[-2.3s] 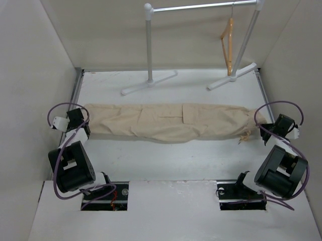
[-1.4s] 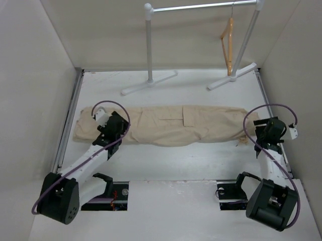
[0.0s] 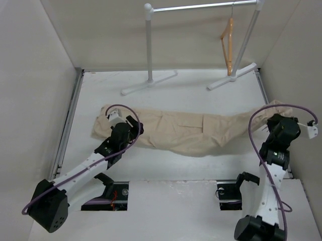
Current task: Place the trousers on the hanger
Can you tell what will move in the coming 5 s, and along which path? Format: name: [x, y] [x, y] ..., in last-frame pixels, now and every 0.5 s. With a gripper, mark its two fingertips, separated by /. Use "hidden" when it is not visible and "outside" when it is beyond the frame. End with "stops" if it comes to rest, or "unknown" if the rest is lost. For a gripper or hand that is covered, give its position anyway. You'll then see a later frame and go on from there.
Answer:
beige trousers: [186, 131] [174, 131] [156, 131] [137, 131] [136, 131] [136, 131] [131, 134] [129, 135] stops
robot's left gripper: [133, 128]/[141, 124] [117, 124]/[126, 118] [98, 117]/[105, 109] [82, 120]/[87, 109] [116, 116]/[122, 110] [119, 120]/[124, 115] [106, 133]/[112, 126] [118, 125]/[125, 120] [118, 137]/[125, 132] [132, 130]/[134, 129] [150, 135]/[154, 134]
robot's right gripper: [277, 115]/[277, 115] [221, 109]/[221, 109] [155, 91]/[155, 91] [99, 110]/[110, 110] [157, 103]/[157, 103] [165, 140]/[165, 140] [170, 147]/[172, 147] [169, 121]/[169, 121] [171, 116]/[172, 116] [173, 105]/[174, 105] [238, 43]/[249, 48]

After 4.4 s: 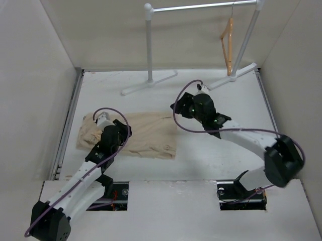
wooden hanger: [228, 44] [228, 44] [228, 44] [228, 44] [234, 36] [243, 25] [230, 56] [212, 80] [199, 94] hidden hidden
robot's left gripper: [124, 130]/[129, 127] [147, 135]/[151, 134] [151, 136]/[156, 135] [151, 136]/[156, 135] [151, 136]/[156, 135] [150, 136]/[155, 135] [153, 127]/[161, 126] [170, 110]/[181, 110] [182, 102]/[194, 102] [189, 98]/[197, 99] [191, 100]/[197, 100]
robot's right gripper: [171, 106]/[178, 109] [228, 55]/[230, 56] [220, 45]/[234, 48] [225, 50]/[234, 52] [228, 50]/[230, 50] [240, 40]/[242, 40] [231, 72]/[233, 72] [214, 105]/[216, 105] [201, 112]/[202, 112] [194, 115]/[196, 114] [193, 118]/[199, 116]

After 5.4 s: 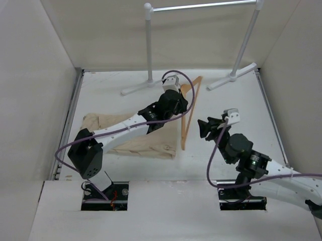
beige trousers: [128, 135] [128, 135] [128, 135] [128, 135] [132, 134] [139, 132] [146, 130] [151, 129] [166, 121] [183, 115] [170, 116]
wooden hanger: [188, 107] [176, 126] [172, 137] [172, 137] [169, 136] [161, 135] [150, 133] [149, 129] [161, 115] [169, 104] [169, 105]
robot's left gripper: [185, 103]/[187, 102] [171, 120]/[174, 119] [168, 134]/[170, 134] [169, 134]/[171, 133] [168, 134]/[170, 133] [165, 133]/[167, 133] [142, 128]/[144, 127] [144, 129]/[146, 128] [157, 110]/[160, 110] [166, 95]/[169, 95] [170, 93]/[173, 94]
robot's right gripper: [198, 119]/[207, 117] [197, 122]/[197, 122] [181, 132]/[184, 131] [174, 137]/[179, 136] [170, 134]/[177, 134] [177, 129]/[177, 129] [193, 122]/[193, 122] [192, 128]/[193, 128] [189, 120]/[196, 120] [198, 119]/[208, 118] [200, 122]/[202, 121]

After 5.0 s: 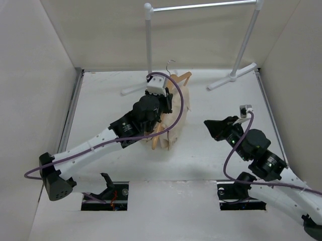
beige trousers: [170, 116] [174, 108] [178, 100] [180, 98] [185, 99] [197, 88] [212, 70] [204, 74] [208, 76] [200, 71] [203, 69]
wooden hanger: [169, 105] [171, 99] [173, 92] [175, 92] [181, 88] [193, 73] [211, 46] [209, 46] [211, 47] [204, 49] [206, 45]
robot's left gripper: [169, 93]/[172, 94] [174, 92]/[177, 92] [175, 91]/[178, 92] [169, 83]/[175, 83] [162, 81]/[184, 84] [129, 84]/[149, 85] [137, 122]/[156, 122] [137, 127]/[155, 126] [136, 129]/[153, 126] [135, 131]/[152, 128] [134, 134]/[151, 131]
robot's right gripper: [204, 121]/[205, 120] [166, 129]/[175, 124] [157, 126]/[164, 122] [161, 122]/[164, 121] [166, 116]/[168, 115] [179, 95]/[181, 95] [197, 61]/[200, 62] [198, 60]/[200, 62] [201, 56]/[204, 59] [208, 52]/[215, 58] [213, 93]/[225, 98]

